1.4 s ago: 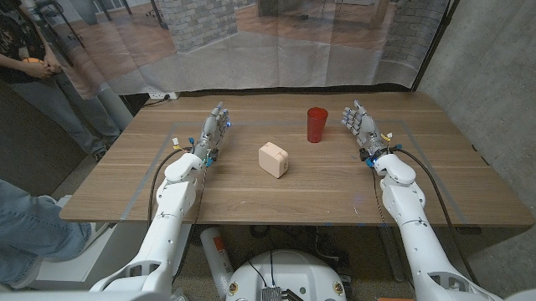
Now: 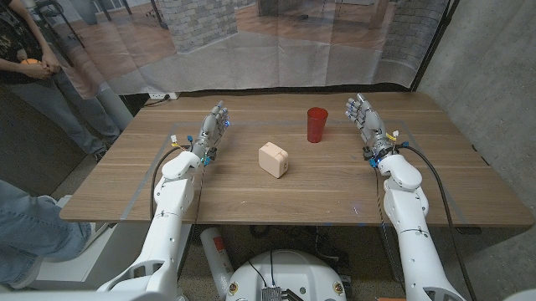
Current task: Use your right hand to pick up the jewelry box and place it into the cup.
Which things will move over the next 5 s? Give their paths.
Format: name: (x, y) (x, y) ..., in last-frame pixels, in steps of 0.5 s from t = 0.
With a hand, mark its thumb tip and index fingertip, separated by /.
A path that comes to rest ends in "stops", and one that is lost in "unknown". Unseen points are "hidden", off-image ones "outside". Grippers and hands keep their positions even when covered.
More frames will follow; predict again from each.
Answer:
right robot hand: (359, 94)/(349, 100) (357, 93)/(347, 98) (354, 90)/(344, 94) (353, 89)/(343, 91) (349, 89)/(340, 90) (344, 89)/(335, 89) (336, 91)/(330, 89) (327, 94)/(323, 90) (318, 98)/(315, 92) (311, 103)/(310, 94) (301, 106)/(302, 96)

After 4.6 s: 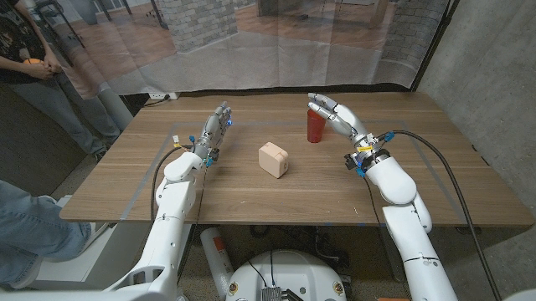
right robot hand: (309, 104)/(309, 94) (299, 107)/(300, 96) (290, 112)/(293, 98) (282, 117)/(286, 100) (274, 123)/(280, 103) (268, 129)/(275, 106) (263, 135)/(271, 110) (259, 139)/(268, 112) (256, 142)/(266, 113) (254, 144)/(265, 112) (253, 147)/(265, 114)

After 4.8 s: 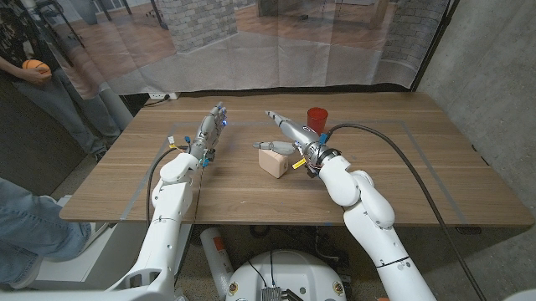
right robot hand: (254, 145)/(265, 112) (252, 150)/(264, 116) (252, 153)/(264, 119) (252, 155)/(265, 122) (253, 156)/(267, 124) (253, 157)/(268, 126) (252, 160)/(267, 129) (253, 161)/(268, 131) (254, 162)/(269, 134) (256, 163)/(270, 137) (258, 165)/(270, 140)

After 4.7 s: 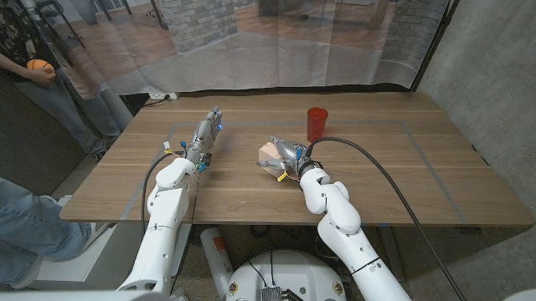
pale pink jewelry box: (273, 160) (272, 160) (272, 161) (272, 161) (273, 161) (274, 161) (275, 156) (275, 151) (275, 145) (276, 137) (277, 131)
right robot hand: (257, 164)/(270, 138) (259, 165)/(270, 141) (261, 164)/(272, 142) (263, 163)/(272, 143) (265, 163)/(273, 143) (266, 163)/(274, 142) (266, 158)/(275, 138) (267, 153)/(275, 132) (267, 147)/(276, 126) (268, 141)/(277, 119) (269, 134)/(278, 113)

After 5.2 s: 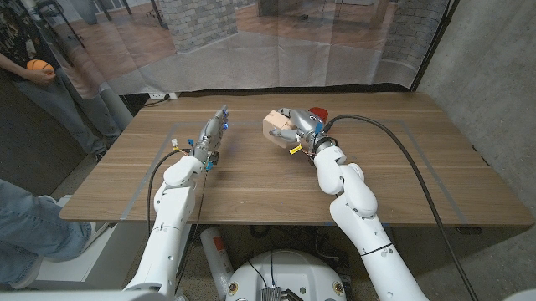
pale pink jewelry box: (278, 129) (280, 122) (282, 116) (287, 108) (293, 101) (299, 94) (302, 90) (306, 89) (310, 90) (313, 93) (316, 95)
right robot hand: (270, 132)/(279, 110) (271, 126)/(280, 104) (274, 119)/(283, 96) (278, 111)/(288, 88) (284, 104)/(294, 81) (290, 97)/(301, 74) (294, 92)/(305, 71) (297, 91)/(308, 70) (301, 91)/(312, 71) (305, 93)/(316, 73) (308, 95)/(320, 76)

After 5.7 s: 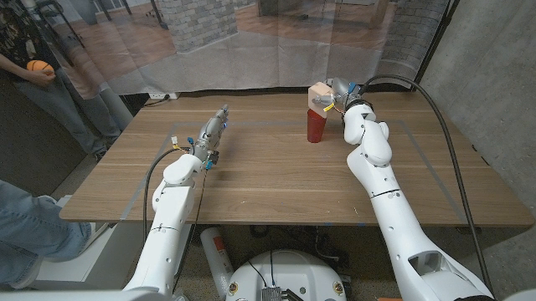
right robot hand: (313, 100)/(325, 81) (313, 100)/(325, 81) (313, 100)/(325, 81) (312, 100)/(325, 81) (310, 100)/(324, 79) (308, 100)/(323, 78) (305, 96)/(322, 75) (303, 93)/(321, 72) (304, 88)/(321, 66) (305, 82)/(321, 61) (307, 78)/(322, 56)

